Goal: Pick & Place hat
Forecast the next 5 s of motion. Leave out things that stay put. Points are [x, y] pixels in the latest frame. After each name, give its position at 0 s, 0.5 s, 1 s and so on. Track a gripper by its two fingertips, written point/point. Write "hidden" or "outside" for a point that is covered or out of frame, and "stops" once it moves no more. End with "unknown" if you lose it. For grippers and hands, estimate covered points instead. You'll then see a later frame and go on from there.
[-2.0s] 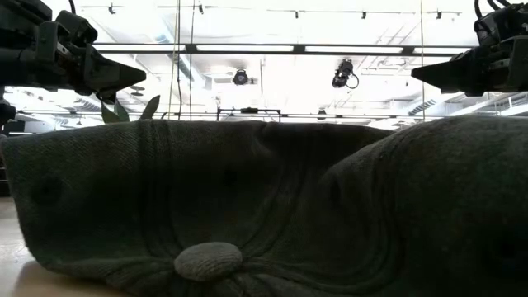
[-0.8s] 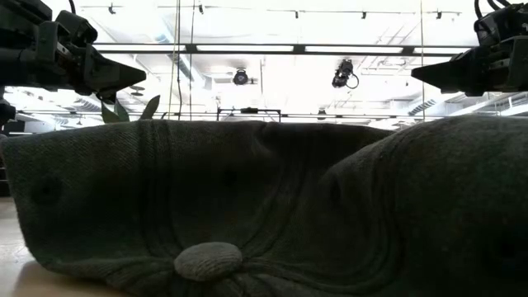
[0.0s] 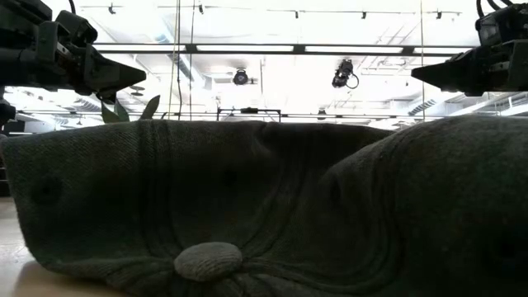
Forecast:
robot's right gripper: [411, 74]/[411, 74] [411, 75]/[410, 75] outside outside outside outside outside outside outside outside outside

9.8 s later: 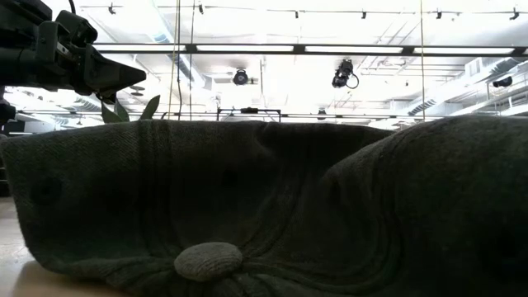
gray baseball cap: hidden hidden hidden hidden hidden hidden hidden hidden hidden [415, 42] [330, 66]
robot's right gripper: outside outside outside outside outside outside outside outside outside [416, 1]/[416, 1] [346, 63]/[346, 63]

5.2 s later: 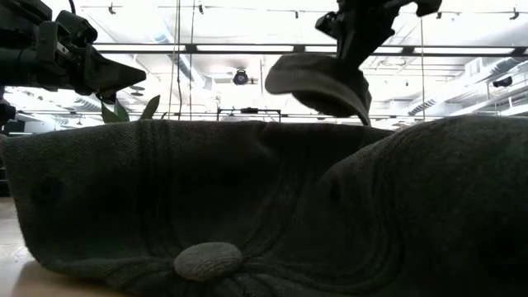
dark green baseball cap: [282, 205] [282, 205] [282, 205] [272, 206] [272, 206] [272, 206] [272, 206] [272, 206] [272, 206] [270, 208] [267, 212]
gray baseball cap: [321, 85] [314, 135] hidden hidden hidden hidden hidden hidden hidden hidden hidden
robot's right gripper: [342, 80]/[342, 80] [341, 131]/[341, 131] [347, 166]/[347, 166] [337, 169]/[336, 169] [341, 169]/[329, 168] [325, 137]/[317, 140] [349, 104]/[342, 117] [367, 21]/[349, 61] [325, 5]/[314, 45] [323, 54]/[314, 82] [317, 153]/[306, 162]

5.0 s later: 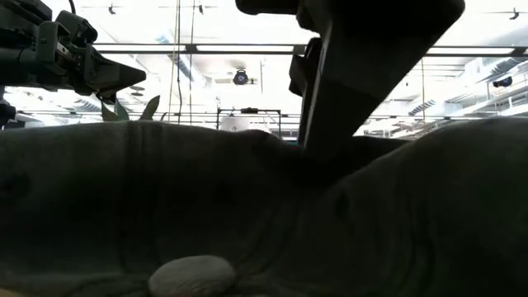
dark green baseball cap: [267, 212] [312, 214] [303, 142] [295, 69] [304, 49] [311, 70] [316, 97] [322, 125] [332, 143] [340, 151] [344, 151]
gray baseball cap: hidden hidden hidden [342, 198] [342, 198] [342, 198] [342, 198] [342, 198] [346, 198] [352, 198] [357, 198]
blue plastic bin: hidden [340, 181] [340, 181] [340, 181] [340, 181] [340, 181] [340, 181] [340, 181] [344, 181] [351, 181] [356, 181]
robot's right gripper: [317, 153]/[306, 162] [330, 169]/[324, 169] [341, 171]/[340, 171] [314, 36]/[314, 36] [300, 26]/[300, 26] [316, 35]/[316, 35] [324, 82]/[324, 82] [322, 106]/[322, 106] [330, 145]/[330, 145] [341, 165]/[341, 166] [335, 148]/[333, 151]

